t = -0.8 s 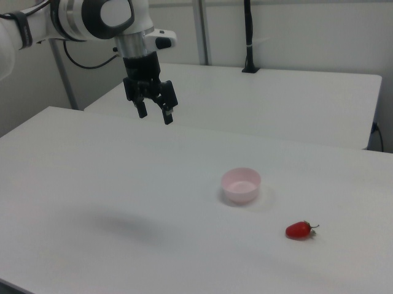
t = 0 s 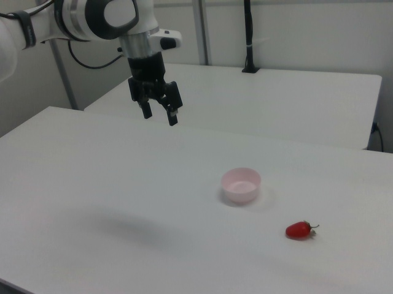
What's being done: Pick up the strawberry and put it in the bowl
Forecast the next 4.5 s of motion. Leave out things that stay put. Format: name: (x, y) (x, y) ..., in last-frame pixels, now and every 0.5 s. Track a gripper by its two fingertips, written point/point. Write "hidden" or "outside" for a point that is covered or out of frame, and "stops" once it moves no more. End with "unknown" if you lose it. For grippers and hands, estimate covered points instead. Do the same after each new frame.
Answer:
red strawberry: (300, 230) (300, 230) (300, 230) (300, 230) (300, 230) (299, 228) (298, 223) (287, 215) (256, 198) (236, 188)
gripper: (175, 125)/(152, 119) (207, 135)/(183, 126) (261, 173)/(238, 159) (306, 220)/(284, 199) (322, 238)/(303, 215) (318, 242)/(303, 223) (311, 240)/(301, 227) (301, 208)/(292, 197) (255, 169)/(247, 159) (237, 160)/(223, 142)

